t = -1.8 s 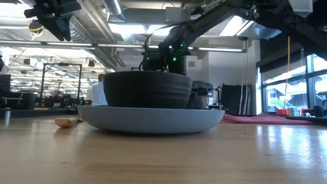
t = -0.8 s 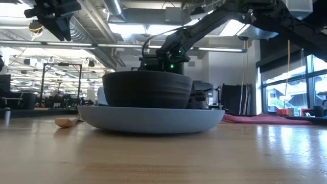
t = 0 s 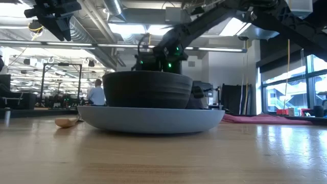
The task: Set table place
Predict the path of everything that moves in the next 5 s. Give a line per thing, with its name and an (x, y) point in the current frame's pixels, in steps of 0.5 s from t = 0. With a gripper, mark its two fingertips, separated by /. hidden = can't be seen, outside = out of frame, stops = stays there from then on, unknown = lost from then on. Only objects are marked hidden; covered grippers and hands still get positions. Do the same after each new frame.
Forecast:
purple utensil: hidden hidden (182, 49) (191, 51) (188, 64) (179, 75) (179, 76) (178, 76) stops
robot's left gripper: (64, 42)/(70, 42) (64, 42)/(70, 42) (65, 42)/(70, 42) (65, 41)/(70, 41) (65, 41)/(71, 41) (65, 41)/(71, 41) (65, 41)/(70, 41) (49, 64)/(52, 65) (57, 85)/(57, 85) (59, 108)/(59, 108) (72, 110)/(72, 110)
robot's right gripper: (174, 116)/(177, 116) (164, 85)/(167, 85) (172, 56)/(175, 57) (180, 25)/(184, 29) (178, 69)/(182, 71) (159, 80)/(168, 85) (144, 60)/(155, 67) (110, 10)/(119, 22) outside/(106, 9) stops

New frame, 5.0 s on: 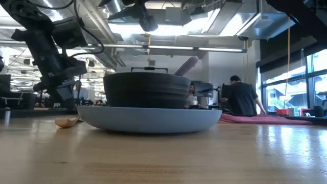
robot's left gripper: (72, 110)/(72, 110) (72, 113)/(72, 113) (77, 118)/(78, 118) (86, 116)/(86, 116) (89, 115)/(89, 115) (101, 84)/(101, 84) outside outside (74, 0)/outside (91, 12)/(91, 10) (96, 35)/(95, 34)
robot's right gripper: outside/(107, 9) outside/(107, 9) outside/(107, 9) outside/(107, 9) outside/(107, 10) outside/(132, 4) outside outside outside outside (257, 5)/(253, 16)

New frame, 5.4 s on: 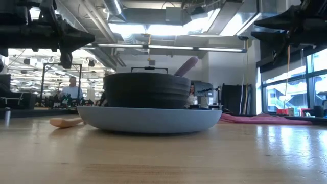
robot's left gripper: (96, 40)/(95, 38) (95, 49)/(95, 48) (94, 57)/(94, 55) (93, 52)/(93, 49) (90, 40)/(89, 36) (88, 38)/(87, 35) (88, 37)/(88, 36) (88, 36)/(88, 36) (88, 37)/(88, 35) stops
robot's right gripper: (257, 17)/(254, 27) (255, 41)/(253, 50) (256, 55)/(255, 62) (258, 45)/(256, 53) (261, 34)/(258, 43) stops

